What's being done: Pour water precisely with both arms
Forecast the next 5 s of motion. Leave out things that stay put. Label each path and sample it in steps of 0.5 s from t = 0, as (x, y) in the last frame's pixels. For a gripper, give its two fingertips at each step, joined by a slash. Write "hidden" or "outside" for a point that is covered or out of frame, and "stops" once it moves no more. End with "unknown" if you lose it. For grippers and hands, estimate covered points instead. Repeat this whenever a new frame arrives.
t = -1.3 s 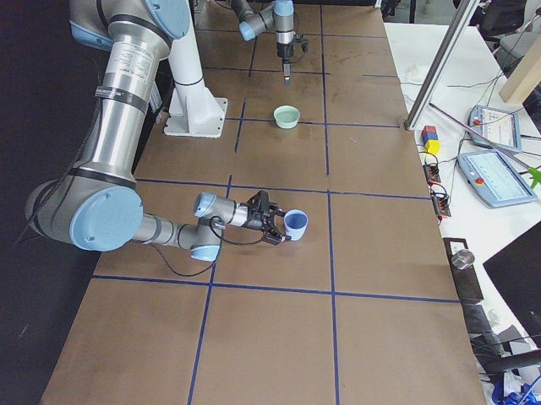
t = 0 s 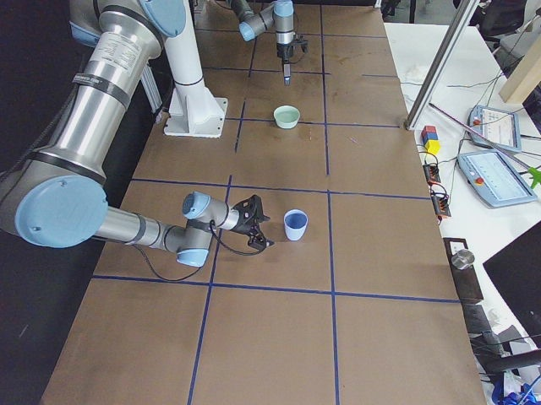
pale green bowl: (287, 116) (287, 116) (287, 116) (287, 116) (287, 116) (288, 115) (289, 114) (290, 109) (291, 95) (291, 81) (292, 67)
robot's left gripper: (287, 81)/(288, 87) (284, 83)/(285, 90) (278, 87)/(278, 96) (277, 94)/(278, 103) (281, 101)/(284, 109) (284, 107)/(288, 114) (285, 111)/(287, 115) (288, 107)/(289, 107) (290, 93)/(290, 93) (293, 79)/(293, 79) (294, 64)/(294, 64)
robot's right gripper: (268, 224)/(271, 247) (268, 233)/(272, 257) (272, 244)/(278, 270) (274, 248)/(281, 275) (278, 246)/(286, 273) (277, 244)/(286, 271) (278, 244)/(287, 271) (278, 243)/(287, 271) (278, 243)/(287, 271) (278, 243)/(287, 271) (280, 239)/(289, 266)

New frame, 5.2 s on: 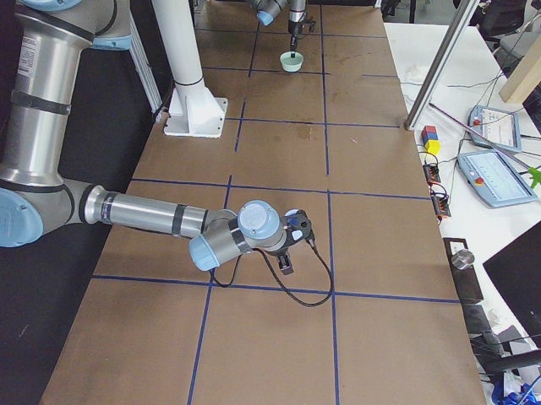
pale green bowl: (292, 62) (292, 53) (293, 45) stops
robot's left gripper: (293, 58)/(293, 59) (296, 45)/(296, 45) (296, 42)/(296, 42) (296, 42)/(295, 43) (298, 37)/(296, 42) (307, 19)/(306, 24) (308, 6)/(305, 11) outside outside outside outside
robot's right gripper: (280, 238)/(289, 265) (280, 238)/(289, 265) (279, 238)/(288, 265) (279, 238)/(288, 265) (279, 240)/(287, 267) (278, 246)/(284, 274) (279, 252)/(282, 281) (279, 244)/(281, 272) (277, 237)/(279, 265) (274, 240)/(276, 268) (272, 241)/(274, 268)

